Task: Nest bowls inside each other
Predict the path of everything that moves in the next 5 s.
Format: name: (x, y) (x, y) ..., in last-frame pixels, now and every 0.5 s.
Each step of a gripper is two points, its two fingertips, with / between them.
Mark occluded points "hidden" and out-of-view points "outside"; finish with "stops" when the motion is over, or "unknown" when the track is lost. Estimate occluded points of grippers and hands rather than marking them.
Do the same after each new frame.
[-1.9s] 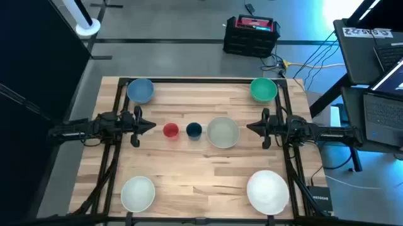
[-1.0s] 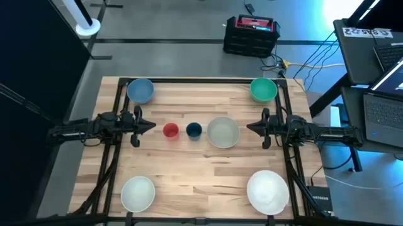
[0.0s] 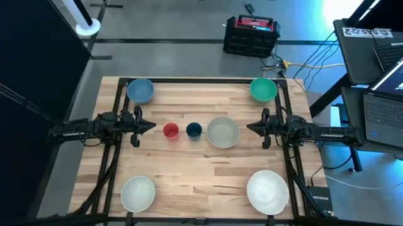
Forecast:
green bowl: (263, 90) (263, 90) (263, 90) (263, 90) (263, 90) (263, 90) (265, 94) (254, 104) (234, 117) (220, 129) (225, 127)
robot's left gripper: (156, 125)/(156, 125) (156, 125)/(156, 125) (155, 124)/(155, 124) (155, 124)/(155, 124) (156, 123)/(156, 123) (156, 122)/(156, 122) (155, 119)/(155, 119) stops
robot's right gripper: (246, 127)/(246, 126) (247, 115)/(247, 114) (235, 106)/(235, 106) (228, 115)/(232, 109) (233, 115)/(238, 108) (249, 101)/(256, 95) (252, 105)/(257, 101) (244, 106)/(244, 105) (229, 133)/(229, 133) (220, 144)/(220, 144) (222, 143)/(222, 142)

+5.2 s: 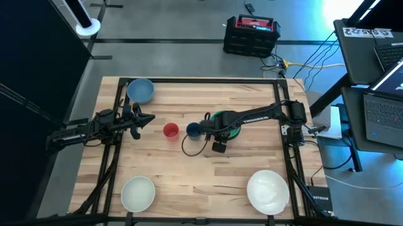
green bowl: (225, 125) (231, 106) stops
grey bowl: (225, 126) (230, 107) stops
large white bowl: (268, 192) (268, 192) (268, 192) (268, 192) (268, 192) (268, 192) (268, 192) (250, 179) (238, 163) (229, 146) (224, 140)
robot's right gripper: (221, 138)/(222, 135) (225, 121)/(226, 117) (228, 113)/(230, 109) (251, 148)/(251, 143) (272, 174)/(272, 169) (273, 175)/(274, 170) (270, 179)/(271, 174) (258, 166)/(258, 166) (245, 145)/(245, 145) (238, 135)/(238, 135) (233, 132)/(236, 130)

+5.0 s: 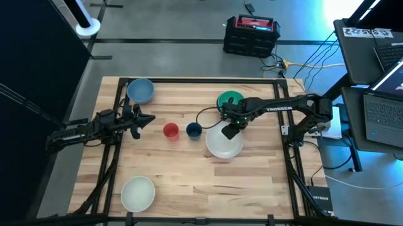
green bowl: (232, 104) (232, 104) (232, 104) (233, 99) (234, 94) (234, 94) (229, 114) (224, 134) (223, 137) stops
grey bowl: (232, 105) (232, 105) (232, 105) (233, 100) (234, 95) (235, 94) (230, 115) (225, 135) (224, 139) stops
robot's left gripper: (155, 117)/(155, 117) (155, 117)/(155, 117) (155, 117)/(155, 117) (155, 117)/(155, 117) (155, 117)/(155, 117) (155, 117)/(155, 117) (155, 117)/(155, 117) (155, 117)/(155, 117) (152, 114)/(152, 114) (148, 146)/(146, 150) (145, 173)/(143, 177)
robot's right gripper: (233, 132)/(236, 130) (224, 118)/(229, 114) (218, 105)/(223, 101) (217, 113)/(222, 109) (220, 109)/(220, 108) (223, 115)/(223, 115) (225, 150)/(225, 150) (221, 154)/(222, 152) (226, 156)/(228, 146) (240, 143)/(245, 133) (245, 146)/(250, 136)

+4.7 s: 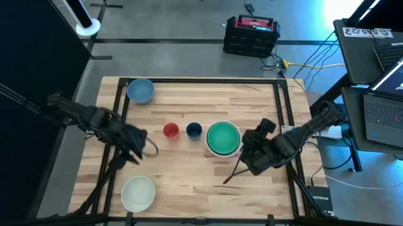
pale mint bowl: (138, 194) (138, 194) (138, 194) (138, 194) (165, 179) (198, 158) (224, 141) (222, 139) stops
robot's left gripper: (142, 160)/(139, 164) (146, 174)/(144, 178) (145, 176)/(144, 180) (150, 177)/(148, 180) (170, 163)/(170, 163) (215, 124)/(215, 124) (226, 128)/(226, 128) (219, 126)/(219, 127) (221, 123)/(221, 128) (198, 101)/(199, 106) (154, 83)/(158, 85)
robot's right gripper: (244, 141)/(250, 132) (245, 145)/(250, 136) (245, 144)/(250, 134) (245, 145)/(251, 135) (255, 159)/(261, 150) (266, 171)/(273, 163) (267, 172)/(274, 165) (266, 173)/(273, 166) (264, 171)/(271, 164) (262, 172)/(268, 165) (258, 171)/(264, 164)

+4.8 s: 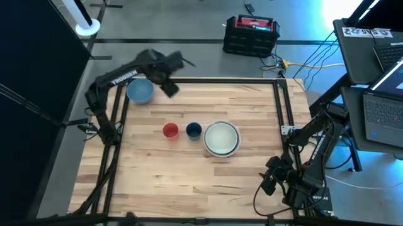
blue bowl: (140, 91) (140, 91) (140, 91) (147, 95) (182, 110) (217, 125) (219, 131) (221, 135) stops
robot's left gripper: (169, 84)/(172, 87) (149, 88)/(153, 90) (151, 94)/(154, 96) (152, 99)/(152, 99) (187, 105)/(187, 105) (213, 142)/(213, 142) (214, 145)/(214, 145) (213, 146)/(213, 147) (206, 136)/(204, 141) (193, 120)/(193, 126) (171, 121)/(172, 126)

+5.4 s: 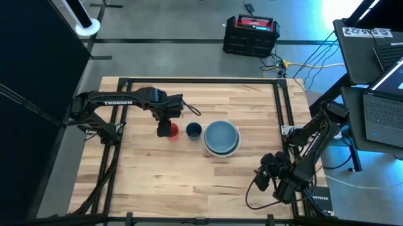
red cup: (171, 131) (171, 131) (179, 127) (186, 122) (193, 127) (187, 133) (186, 136) stops
dark blue cup: (194, 131) (194, 131) (194, 131) (195, 132) (196, 132) (189, 137) (187, 139) stops
robot's left gripper: (169, 120)/(169, 125) (171, 120)/(171, 125) (169, 125)/(169, 125) (184, 116)/(184, 116) (192, 119)/(192, 119) (187, 126)/(187, 126) (185, 130)/(185, 130) (187, 129)/(187, 129) (187, 127)/(186, 130) (181, 116)/(181, 118) (162, 106)/(162, 106)
robot's right gripper: (254, 171)/(260, 164) (254, 171)/(260, 164) (254, 171)/(260, 164) (255, 170)/(261, 163) (255, 170)/(261, 163) (255, 170)/(261, 163) (255, 169)/(262, 162) (255, 169)/(261, 162) (255, 169)/(261, 163) (253, 165)/(255, 161) (243, 147)/(243, 147)

